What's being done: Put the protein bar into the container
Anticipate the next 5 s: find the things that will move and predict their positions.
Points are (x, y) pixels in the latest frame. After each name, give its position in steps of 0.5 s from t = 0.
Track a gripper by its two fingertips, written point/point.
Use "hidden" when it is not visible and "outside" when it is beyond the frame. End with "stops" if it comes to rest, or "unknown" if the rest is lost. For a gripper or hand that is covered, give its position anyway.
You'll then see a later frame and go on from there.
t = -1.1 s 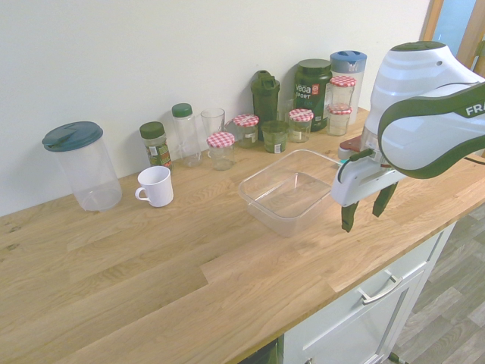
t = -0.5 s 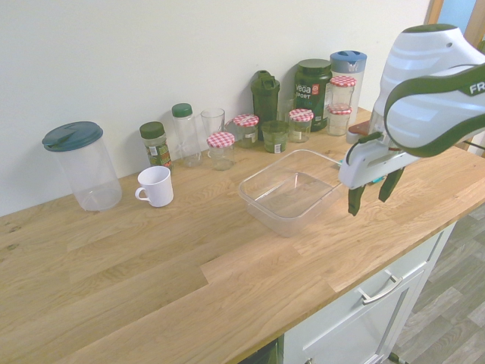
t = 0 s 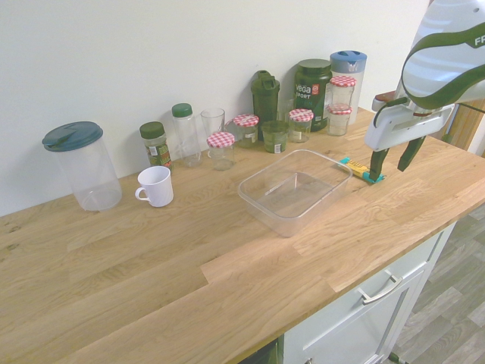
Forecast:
yellow and teal protein bar: (361, 171) (361, 171) (361, 171) (361, 171) (361, 171) (361, 171) (361, 171) (362, 170) (365, 151) (350, 134) (327, 140)
robot gripper: (373, 180)/(401, 170) (366, 176)/(392, 166) (360, 172)/(383, 162) (355, 173)/(376, 163) (354, 176)/(372, 166) (354, 176)/(370, 167) (355, 176)/(367, 169) (356, 176)/(366, 169) (359, 155)/(369, 150) (344, 139)/(356, 133) (322, 146)/(334, 138)

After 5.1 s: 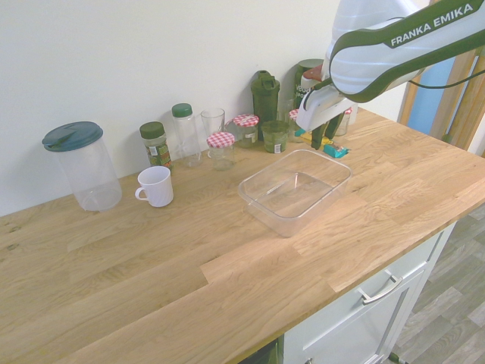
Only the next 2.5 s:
yellow and teal protein bar: (321, 143) (316, 154) (312, 164) (310, 170) (310, 177) (310, 184)
robot gripper: (315, 149)/(327, 141) (311, 160)/(323, 152) (307, 169)/(318, 161) (305, 175)/(317, 167) (305, 179)/(317, 170) (304, 180)/(318, 171)

